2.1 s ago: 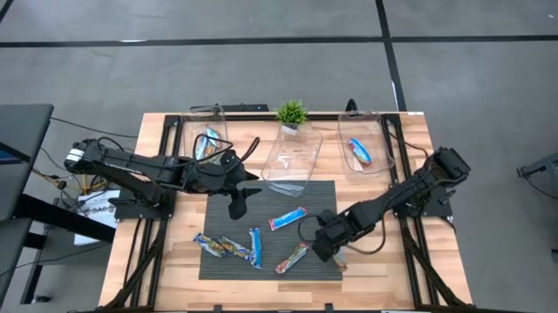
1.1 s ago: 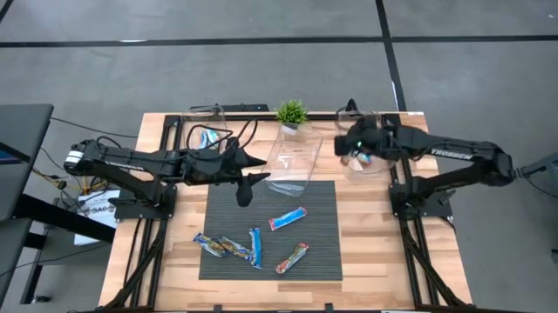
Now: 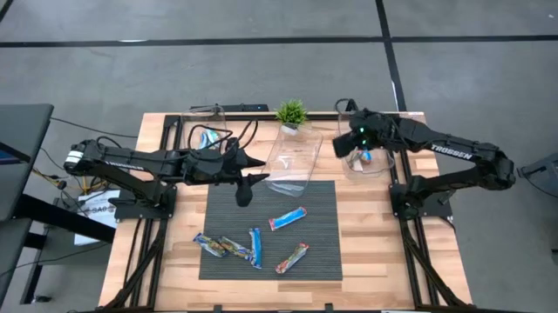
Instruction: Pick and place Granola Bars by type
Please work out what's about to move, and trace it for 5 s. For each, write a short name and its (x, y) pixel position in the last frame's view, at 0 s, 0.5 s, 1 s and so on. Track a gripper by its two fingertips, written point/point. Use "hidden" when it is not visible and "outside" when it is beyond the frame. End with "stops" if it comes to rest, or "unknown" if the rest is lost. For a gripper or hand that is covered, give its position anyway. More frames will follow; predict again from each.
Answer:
red and blue granola bar: (292, 258) (292, 258) (292, 258) (292, 258) (292, 258) (291, 257) (288, 252) (286, 239) hidden (363, 154) (364, 157)
robot's left gripper: (266, 164)/(269, 175) (263, 173)/(265, 184) (261, 176)/(264, 186) (252, 200)/(252, 210) (247, 214)/(245, 224) (247, 213)/(245, 224) (247, 213)/(245, 224) (252, 203)/(251, 214) (238, 157)/(242, 169) stops
robot's right gripper: (338, 141)/(346, 138) (317, 206)/(318, 198) (306, 250)/(304, 239) (302, 260)/(298, 247) (300, 259)/(296, 248) (299, 261)/(295, 250) (296, 256)/(296, 255) (279, 220)/(279, 219) (319, 146)/(320, 145) (358, 147)/(360, 147) (338, 149)/(347, 145)

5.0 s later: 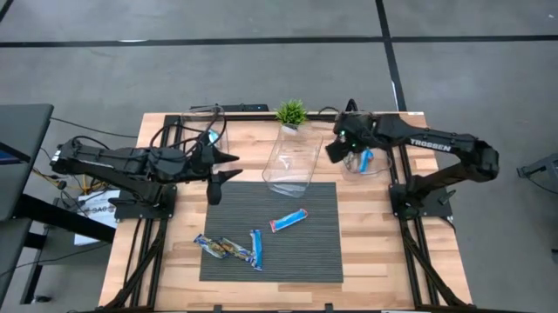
robot's left gripper: (240, 158)/(243, 169) (240, 162)/(243, 172) (250, 184)/(251, 194) (250, 191)/(251, 201) (250, 190)/(251, 200) (250, 189)/(252, 199) stops
robot's right gripper: (338, 149)/(347, 145) (309, 198)/(312, 187) (301, 221)/(299, 211) (299, 225)/(297, 216) (298, 225)/(296, 213) (289, 228)/(287, 218) (286, 229)/(282, 219) (289, 226)/(286, 217) (292, 226)/(289, 217) (295, 220)/(292, 214) (286, 217)/(286, 216)

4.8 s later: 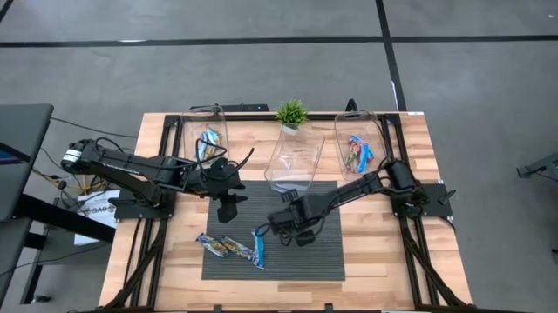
dark blue and yellow granola bar: (212, 244) (212, 244) (212, 244) (212, 244) (212, 244) (212, 244) (212, 244) (212, 244) (222, 228) (239, 201) (257, 181)
robot's left gripper: (246, 188)/(248, 198) (246, 188)/(248, 198) (246, 177)/(247, 188) (246, 179)/(247, 190) (246, 178)/(247, 189) (233, 195)/(232, 205) (215, 221)/(210, 231) (212, 236)/(206, 245) (209, 243)/(209, 244) (226, 223)/(226, 223) (261, 172)/(261, 172)
robot's right gripper: (292, 218)/(292, 218) (279, 209)/(279, 209) (316, 149)/(316, 149) (357, 138)/(358, 138) (355, 146)/(360, 143) (312, 167)/(316, 163) (293, 214)/(296, 208) (296, 225)/(299, 220) (296, 223)/(298, 217) (299, 221)/(301, 215) (307, 194)/(310, 189)

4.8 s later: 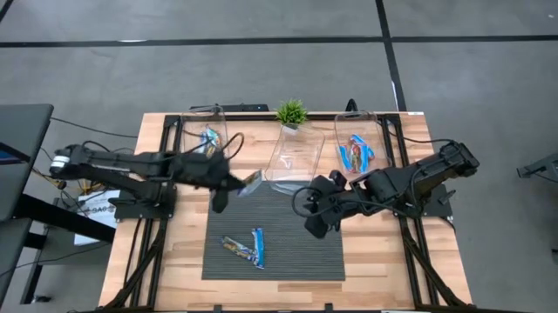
dark blue and yellow granola bar: (249, 184) (269, 177) (285, 171) (287, 176) stops
dark blue and yellow granola bar: (238, 248) (238, 248) (238, 248) (238, 248) (238, 248) (238, 248) (238, 248) (239, 248) (245, 245) (270, 204) (287, 155)
robot's left gripper: (245, 185)/(245, 185) (278, 162)/(278, 162) (277, 152)/(280, 158) (254, 185)/(253, 192) (232, 218)/(230, 225) (239, 240)/(237, 246) (237, 244)/(233, 255) (236, 241)/(233, 252) (240, 247)/(239, 249) (265, 203)/(265, 205) (281, 147)/(282, 149)
robot's right gripper: (305, 206)/(307, 200) (320, 178)/(325, 174) (324, 176)/(328, 173) (323, 178)/(326, 175) (319, 188)/(321, 184) (322, 196)/(324, 191) (322, 197)/(324, 193) (321, 197)/(323, 193) (318, 199)/(319, 194) (317, 182)/(319, 177) (317, 169)/(319, 165)

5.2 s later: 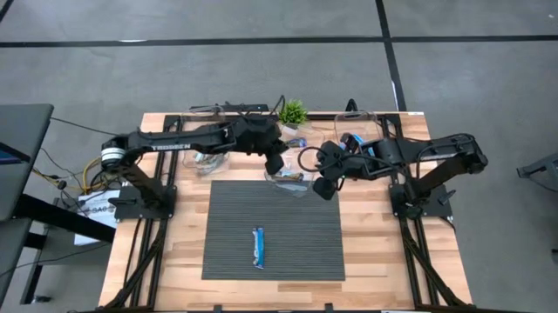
dark blue and yellow granola bar: (290, 143) (296, 158) (299, 167) stops
robot's left gripper: (287, 146)/(288, 148) (287, 147)/(291, 155) (287, 170)/(288, 178) (262, 207)/(267, 215) (248, 219)/(257, 225) (256, 245)/(266, 249) (264, 249)/(274, 252) (254, 241)/(263, 243) (249, 244)/(258, 247) (252, 250)/(261, 252) (257, 252)/(261, 253)
robot's right gripper: (317, 166)/(319, 162) (316, 164)/(318, 160) (316, 168)/(318, 164) (317, 197)/(317, 192) (316, 216)/(316, 211) (319, 216)/(319, 211) stops

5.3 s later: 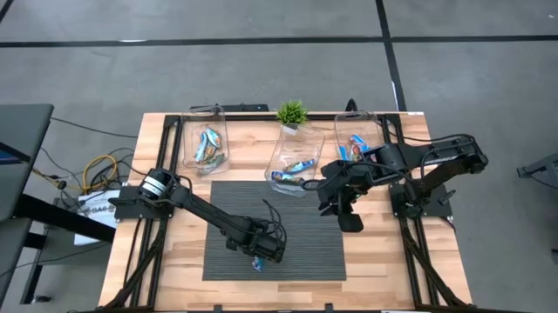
light blue granola bar: (261, 251) (277, 225) (285, 188) (293, 150) stops
robot's left gripper: (260, 253)/(260, 253) (274, 226)/(275, 226) (283, 172)/(283, 172) (290, 151)/(292, 153) (288, 147)/(293, 154) (295, 161)/(299, 170) (287, 176)/(293, 183) (281, 174)/(288, 180) (285, 173)/(292, 179) (293, 187)/(297, 198) (259, 206)/(260, 215)
robot's right gripper: (322, 215)/(320, 211) (315, 198)/(314, 194) (321, 157)/(322, 155) (327, 151)/(328, 149) (328, 157)/(329, 154) (339, 190)/(339, 187) (347, 201)/(347, 199) (350, 211)/(349, 209) stops

